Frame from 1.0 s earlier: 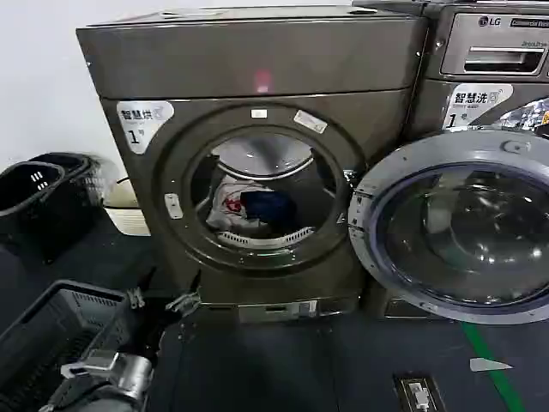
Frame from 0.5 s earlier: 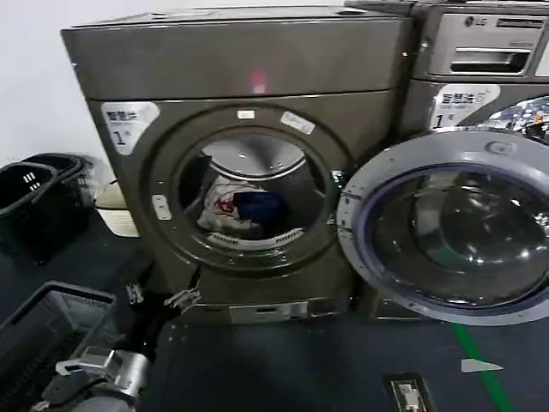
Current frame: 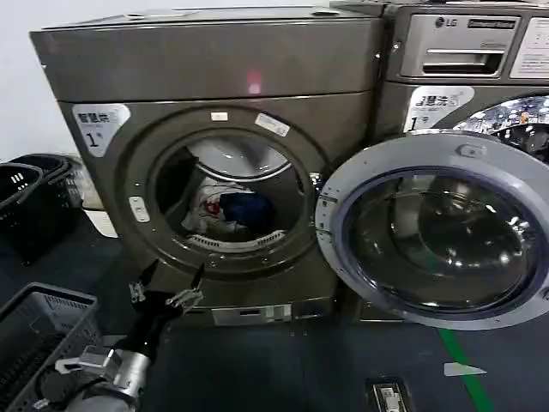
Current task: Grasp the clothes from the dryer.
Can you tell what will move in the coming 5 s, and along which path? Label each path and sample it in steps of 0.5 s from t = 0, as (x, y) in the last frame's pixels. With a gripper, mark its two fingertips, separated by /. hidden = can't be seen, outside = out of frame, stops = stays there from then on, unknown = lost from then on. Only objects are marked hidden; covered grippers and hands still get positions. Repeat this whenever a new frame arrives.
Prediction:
white garment with red print: (214, 208) (206, 210) (201, 217) (198, 229) (196, 240) (193, 251) (190, 263) (187, 270) stops
black two-finger gripper: (158, 258)/(203, 263) (160, 257)/(206, 261) (162, 256)/(209, 260) (165, 256)/(213, 261) (165, 255)/(213, 260) (166, 254)/(214, 259) (168, 252)/(214, 256) (171, 247)/(214, 251) (175, 240)/(215, 244) (182, 229)/(218, 234) (190, 229)/(223, 235)

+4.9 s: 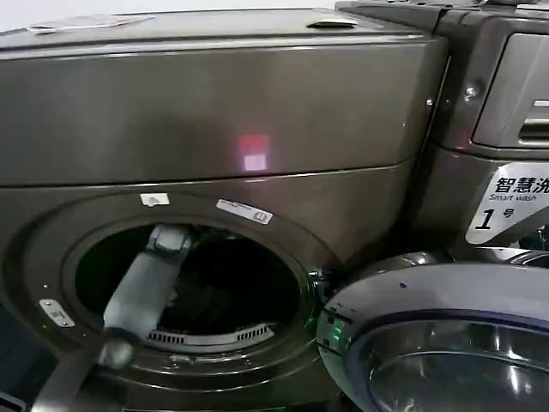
white garment with red print: (189, 270) (189, 270) (189, 270) (189, 270) (189, 270) (189, 270) (195, 267) (210, 260) (216, 247) (221, 247) (222, 251)
black two-finger gripper: (189, 226)/(222, 232) (196, 243)/(226, 249) (185, 256)/(213, 262) (174, 263)/(199, 270) (174, 265)/(192, 270) (181, 262)/(191, 266) (190, 256)/(195, 258) (203, 243)/(208, 245) (208, 227)/(213, 229) stops

